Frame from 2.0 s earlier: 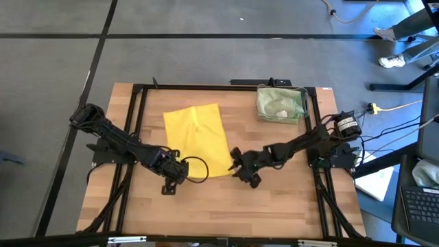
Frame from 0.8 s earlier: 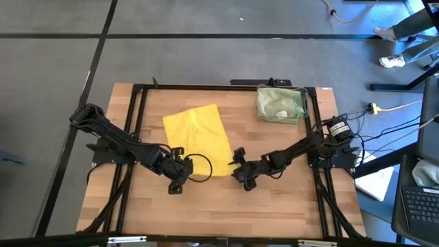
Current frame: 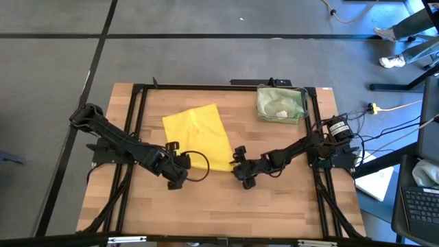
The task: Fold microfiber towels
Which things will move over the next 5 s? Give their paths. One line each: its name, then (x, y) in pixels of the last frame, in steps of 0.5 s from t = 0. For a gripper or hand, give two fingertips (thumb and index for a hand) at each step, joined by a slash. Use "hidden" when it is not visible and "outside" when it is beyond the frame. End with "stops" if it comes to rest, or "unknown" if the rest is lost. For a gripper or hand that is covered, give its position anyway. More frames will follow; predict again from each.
yellow microfiber towel: (197, 139) (198, 142) (196, 133) (196, 130) (194, 128) stops
robot's left gripper: (184, 166)/(184, 166) (180, 175)/(180, 175) (174, 143)/(174, 143) (168, 131)/(168, 131) (167, 124)/(167, 124) (163, 120)/(163, 120) (163, 120)/(164, 121) (162, 118)/(164, 121) (174, 129)/(175, 132) (178, 146)/(179, 151) (171, 145)/(172, 153)
robot's right gripper: (231, 171)/(229, 163) (232, 170)/(232, 170) (226, 135)/(226, 134) (219, 116)/(219, 116) (214, 114)/(214, 114) (215, 110)/(215, 110) (215, 110)/(215, 109) (215, 111)/(215, 108) (217, 126)/(216, 122) (220, 147)/(219, 143) (223, 144)/(221, 140)

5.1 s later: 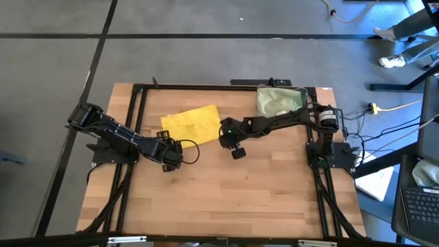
yellow microfiber towel: (193, 128) (192, 128) (191, 128) (191, 128) (192, 128) (194, 131) (196, 134) (197, 135) (198, 136) (200, 137) (203, 138)
robot's left gripper: (170, 145)/(172, 152) (169, 142)/(170, 150) (166, 144)/(167, 152) (167, 145)/(168, 152) (168, 148)/(168, 148) (176, 150)/(176, 150) (180, 157)/(180, 157) (182, 158)/(182, 158) (186, 162)/(186, 162) stops
robot's right gripper: (223, 145)/(222, 141) (222, 149)/(220, 140) (220, 154)/(217, 146) (222, 157)/(219, 149) (216, 161)/(213, 153) (203, 161)/(199, 152) (190, 169)/(188, 160) (186, 165)/(184, 156) (187, 164)/(185, 156) (187, 165)/(186, 161) (189, 164)/(189, 163)

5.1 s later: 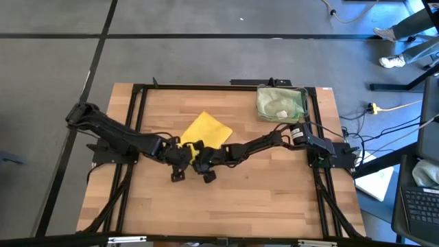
yellow microfiber towel: (203, 138) (205, 141) (208, 140) (212, 138) (215, 139) (218, 141) (220, 142) (222, 143) (224, 144) stops
robot's left gripper: (186, 162)/(186, 162) (181, 151)/(181, 151) (180, 154)/(180, 154) (181, 150)/(181, 150) (190, 149)/(192, 155) (200, 147)/(201, 155) (215, 147)/(216, 156) (215, 150)/(215, 158) (214, 152)/(214, 160) (213, 154)/(213, 157) (213, 155)/(213, 156)
robot's right gripper: (190, 164)/(190, 164) (196, 166)/(196, 166) (204, 143)/(204, 143) (208, 137)/(208, 137) (212, 143)/(212, 143) (218, 148)/(218, 148) (218, 150)/(218, 150) (221, 154)/(221, 153) (223, 150)/(223, 149) (226, 145)/(226, 145) (226, 144)/(226, 143)

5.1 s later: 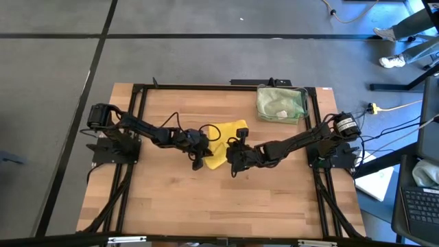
yellow microfiber towel: (226, 144) (228, 139) (230, 134) (231, 134) (233, 132) (233, 132) (232, 130) (230, 128) stops
robot's left gripper: (213, 155)/(213, 155) (220, 144)/(220, 144) (217, 128)/(217, 128) (218, 127)/(218, 127) (218, 122)/(219, 123) (218, 123)/(218, 124) (218, 138)/(218, 139) (212, 136)/(212, 137) (212, 137)/(212, 138) (214, 139)/(214, 140) (212, 133)/(212, 133)
robot's right gripper: (227, 144)/(227, 143) (235, 136)/(235, 135) (239, 126)/(239, 125) (239, 123)/(239, 123) (242, 124)/(242, 124) (240, 122)/(240, 122) (240, 120)/(242, 115) (238, 122)/(240, 115) (239, 144)/(238, 137) (237, 139)/(236, 132) (236, 138)/(236, 138)

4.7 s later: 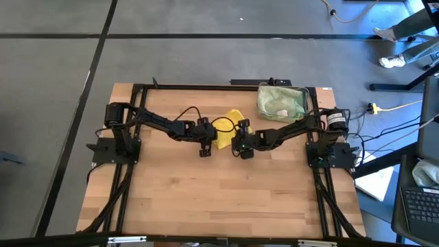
yellow microfiber towel: (230, 129) (227, 129) (227, 130) (255, 105) (276, 85) (283, 85) (277, 84) (276, 84) (274, 84) stops
robot's left gripper: (214, 139)/(214, 140) (212, 131)/(212, 132) (203, 129)/(203, 130) (197, 138)/(197, 139) (199, 138)/(199, 139) (210, 130)/(211, 131) (240, 107)/(241, 115) (268, 89)/(270, 100) (267, 78)/(271, 88) (270, 83)/(273, 93) (267, 79)/(271, 88)
robot's right gripper: (237, 139)/(236, 133) (235, 137)/(235, 137) (232, 129)/(232, 129) (250, 101)/(250, 101) (280, 76)/(280, 75) (285, 76)/(285, 76) (282, 77)/(282, 76) (280, 77)/(281, 76) (278, 78)/(278, 77) (276, 77)/(276, 77) (272, 76)/(273, 75)

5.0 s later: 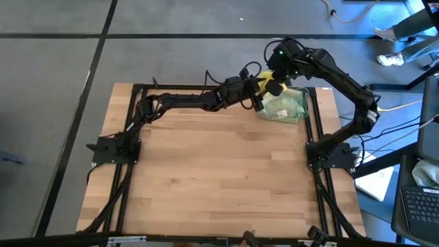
yellow microfiber towel: (272, 82) (274, 83) (276, 92) (271, 92) (271, 90) (274, 87) (276, 90) (277, 95) (279, 100) (279, 102) (279, 104)
human hand: outside outside outside (235, 246)/(239, 243) (234, 244)/(239, 238) (237, 236)/(243, 228) (240, 233)/(247, 225) (243, 238)/(251, 230) (247, 242)/(255, 235) (246, 244)/(253, 236) (246, 246)/(252, 245)
robot's left gripper: (267, 79)/(271, 88) (263, 82)/(265, 89) (264, 86)/(264, 86) (263, 82)/(263, 82) (260, 79)/(260, 79) (265, 76)/(265, 76) (270, 80)/(270, 80) (272, 75)/(272, 75) (272, 98)/(272, 99) (269, 100)/(269, 100) (267, 111)/(267, 111)
robot's right gripper: (272, 76)/(273, 75) (274, 77)/(274, 77) (282, 87)/(282, 87) (283, 103)/(284, 101) (282, 98)/(282, 97) (297, 81)/(298, 81) (304, 77)/(304, 77) (305, 80)/(305, 80) (305, 104)/(305, 104) (299, 117)/(299, 116) (303, 112)/(303, 111)

